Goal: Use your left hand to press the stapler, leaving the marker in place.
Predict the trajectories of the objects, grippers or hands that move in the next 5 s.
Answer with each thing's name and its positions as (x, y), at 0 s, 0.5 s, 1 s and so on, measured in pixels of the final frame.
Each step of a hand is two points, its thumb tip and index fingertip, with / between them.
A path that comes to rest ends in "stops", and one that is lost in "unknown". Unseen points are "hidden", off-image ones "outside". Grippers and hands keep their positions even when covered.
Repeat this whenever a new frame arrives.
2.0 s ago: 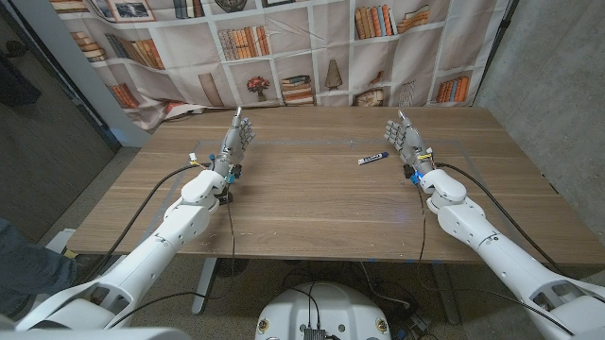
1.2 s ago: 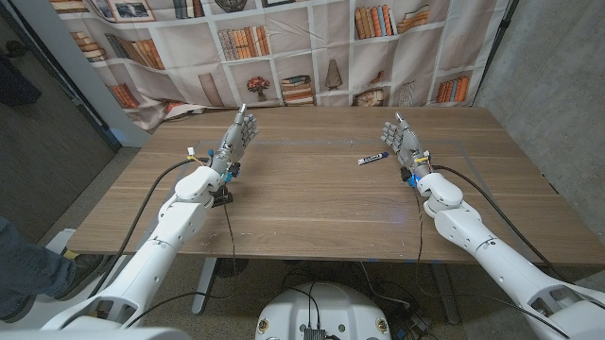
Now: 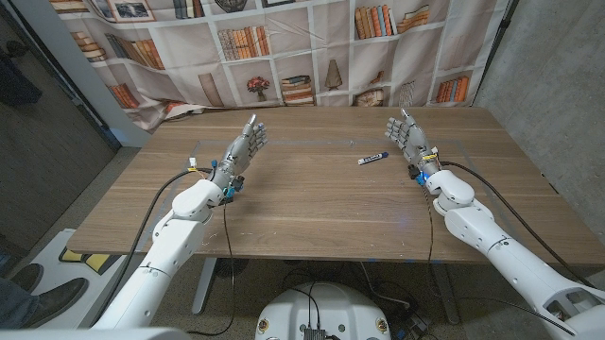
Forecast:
left robot hand: (254, 114)/(262, 124) (249, 121)/(257, 129) (245, 128)/(251, 136) (240, 133)/(247, 138) (234, 138)/(244, 141) (225, 146)/(236, 147) (217, 152)/(227, 152) (210, 156)/(217, 154) (207, 160)/(210, 157) (212, 165)/(207, 159) (216, 169)/(205, 161)

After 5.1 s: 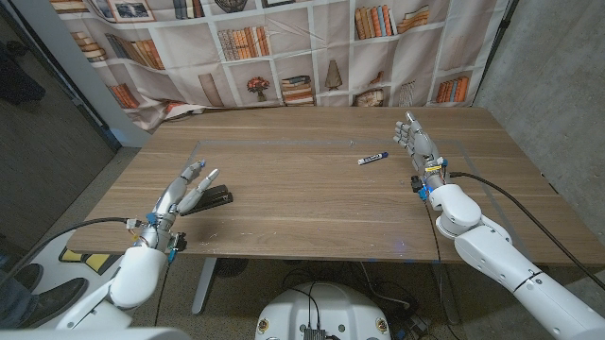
left robot hand: (217, 170)/(204, 161) (222, 175)/(204, 164) (227, 179)/(205, 167) (233, 184)/(211, 171) (239, 188)/(216, 176) (242, 190)/(220, 180) (244, 192)/(222, 183) (243, 193)/(223, 186) stops

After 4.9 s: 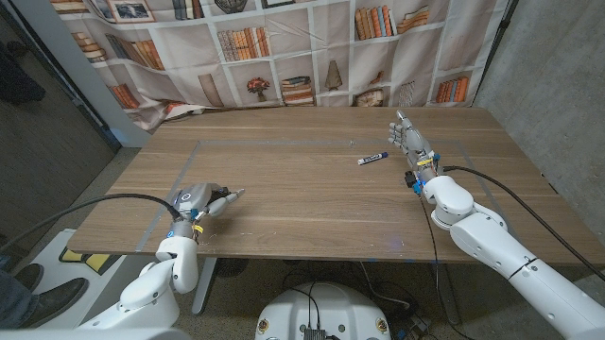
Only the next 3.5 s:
left robot hand: (244, 190)/(222, 189) (245, 189)/(224, 187) (246, 190)/(223, 188) (245, 189)/(222, 189) (242, 187)/(221, 187) (239, 181)/(218, 181) (236, 171)/(217, 171) (234, 155)/(221, 158)

